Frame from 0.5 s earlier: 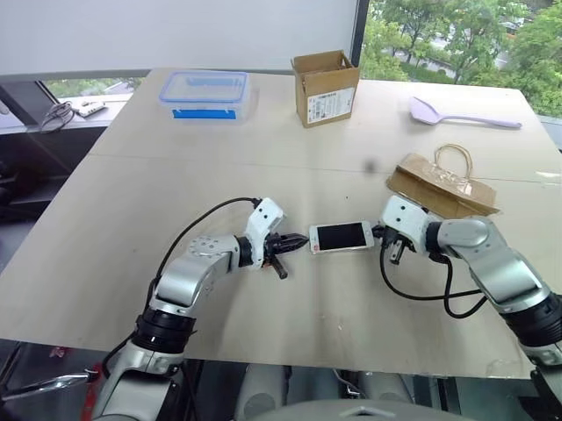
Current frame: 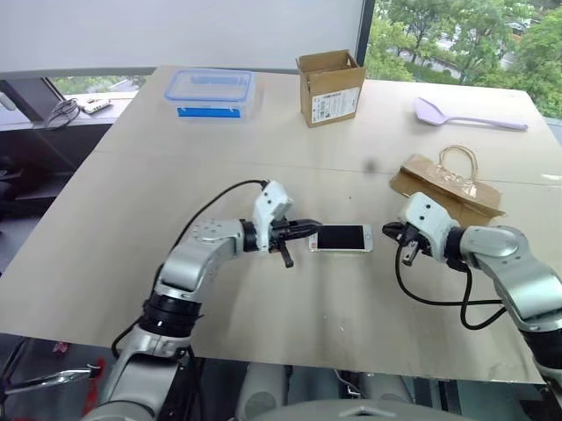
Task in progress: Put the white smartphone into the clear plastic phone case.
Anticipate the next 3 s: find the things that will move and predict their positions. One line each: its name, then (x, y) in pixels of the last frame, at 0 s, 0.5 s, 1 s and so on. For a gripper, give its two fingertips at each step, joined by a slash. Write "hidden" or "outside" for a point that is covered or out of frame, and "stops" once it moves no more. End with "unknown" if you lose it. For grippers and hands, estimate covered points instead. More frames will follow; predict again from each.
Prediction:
left gripper: (321, 224)/(321, 227) (325, 229)/(325, 232) (327, 235)/(327, 237) (326, 241)/(327, 244) (329, 240)/(330, 243) (327, 216)/(330, 220) (273, 213)/(295, 239)
right gripper: (383, 227)/(382, 231) (369, 229)/(368, 232) (362, 232)/(361, 235) (362, 238)/(362, 241) (360, 240)/(359, 244) (364, 240)/(362, 248) (436, 238)/(410, 269)

